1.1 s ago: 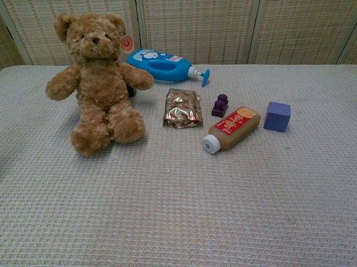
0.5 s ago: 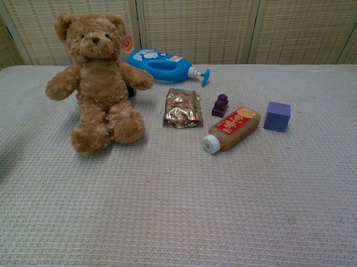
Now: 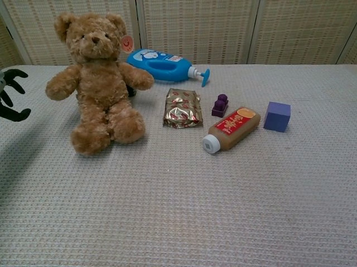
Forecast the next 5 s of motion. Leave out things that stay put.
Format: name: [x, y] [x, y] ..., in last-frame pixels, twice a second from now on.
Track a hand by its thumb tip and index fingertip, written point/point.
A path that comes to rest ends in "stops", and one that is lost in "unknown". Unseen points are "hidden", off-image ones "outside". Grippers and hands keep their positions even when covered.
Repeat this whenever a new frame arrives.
robot hand: [29, 111]/[27, 76] [51, 107]/[47, 78] [66, 108]/[58, 80] [71, 97]/[62, 73] [65, 93]/[57, 75] [63, 85]/[57, 69] [66, 93]/[60, 76] [67, 89]/[61, 72] [69, 89]/[63, 72] [71, 93]/[65, 76] [70, 93]/[66, 76]

